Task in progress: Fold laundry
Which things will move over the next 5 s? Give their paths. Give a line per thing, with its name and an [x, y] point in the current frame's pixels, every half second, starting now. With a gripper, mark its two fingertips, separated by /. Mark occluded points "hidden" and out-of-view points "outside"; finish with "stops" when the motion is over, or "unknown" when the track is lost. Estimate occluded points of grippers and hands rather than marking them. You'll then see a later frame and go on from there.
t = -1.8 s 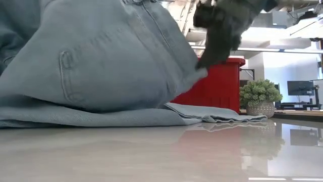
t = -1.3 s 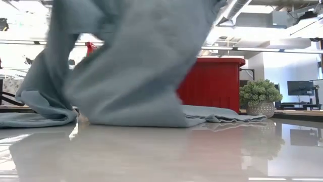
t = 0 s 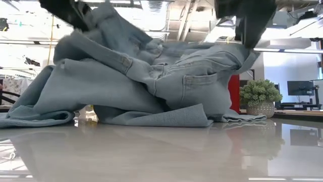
light blue jeans: [134, 83] [130, 75] [129, 73] [130, 70] [132, 69] [134, 69] [135, 68] [134, 66] [134, 65] [134, 65] [132, 63]
robot's left gripper: [88, 28]/[88, 28] outside outside outside outside outside outside outside outside outside outside
robot's right gripper: [247, 45]/[244, 53] [231, 19]/[225, 36] [228, 50]/[222, 59] [230, 60]/[229, 61] [236, 40]/[236, 41] [227, 46]/[227, 47] [226, 46]/[226, 47] [229, 34]/[229, 39] [213, 9]/[212, 29] [214, 19]/[211, 35] [202, 31]/[202, 32]

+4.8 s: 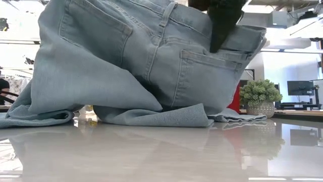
light blue jeans: [134, 65] [128, 60] [128, 56] [129, 60] [127, 65] [119, 65] [107, 61] [96, 63] [95, 62] [98, 63] [101, 63]
robot's right gripper: [212, 51]/[212, 56] outside outside outside outside outside outside outside outside outside outside

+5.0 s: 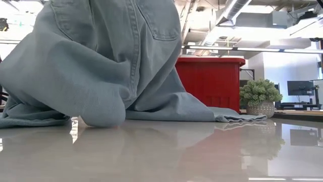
light blue jeans: [101, 63] [116, 63] [131, 66] [146, 68] [152, 71] [158, 73] [164, 68] [162, 70] [162, 70] [163, 71] [146, 66]
robot's left gripper: outside outside outside outside [163, 2]/outside [165, 7]/[168, 4] outside outside [159, 17]/outside [159, 22]/[170, 13] outside
robot's right gripper: outside outside outside outside outside [188, 1]/[189, 2] outside outside outside outside outside

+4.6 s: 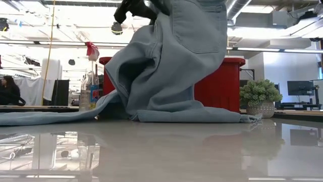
light blue jeans: [163, 71] [141, 64] [111, 64] [95, 69] [116, 70] [120, 67] [124, 66] [125, 66] stops
robot's left gripper: [164, 18]/[168, 14] outside [79, 4]/[79, 4] [89, 14]/[89, 14] outside outside outside outside outside outside outside
robot's right gripper: outside outside outside [181, 21]/[174, 34] [162, 14]/[160, 28] outside outside outside outside outside outside

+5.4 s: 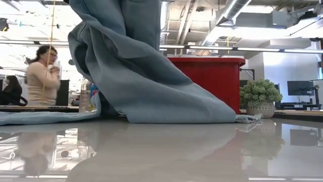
light blue jeans: [127, 64] [124, 66] [101, 71] [108, 73] [110, 73] [108, 73] [106, 72] [102, 73] [114, 65] [126, 65] [135, 69]
robot's left gripper: outside outside [39, 36]/[39, 21] [0, 51]/outside outside [66, 12]/[45, 10] [86, 42]/[65, 42] [83, 40]/[82, 40] outside outside outside
robot's right gripper: outside outside [163, 5]/[163, 6] [161, 18]/[161, 19] [160, 17]/[161, 18] [160, 15]/[161, 16] [160, 12]/[161, 14] [166, 12]/[167, 14] [149, 2]/[149, 4] outside outside

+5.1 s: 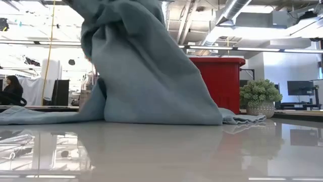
light blue jeans: [136, 70] [117, 85] [112, 87] [108, 86] [108, 86] [110, 82] [116, 77] [121, 77] [124, 76] [125, 70] [126, 65]
robot's left gripper: outside [43, 29]/[44, 18] outside outside outside outside outside outside [90, 10]/[90, 10] outside outside
robot's right gripper: outside [140, 14]/[141, 15] [144, 34]/[145, 34] [141, 32]/[141, 33] [140, 31]/[141, 32] [136, 34]/[137, 35] outside [148, 7]/[148, 8] [120, 24]/[120, 26] [132, 26]/[133, 27] outside

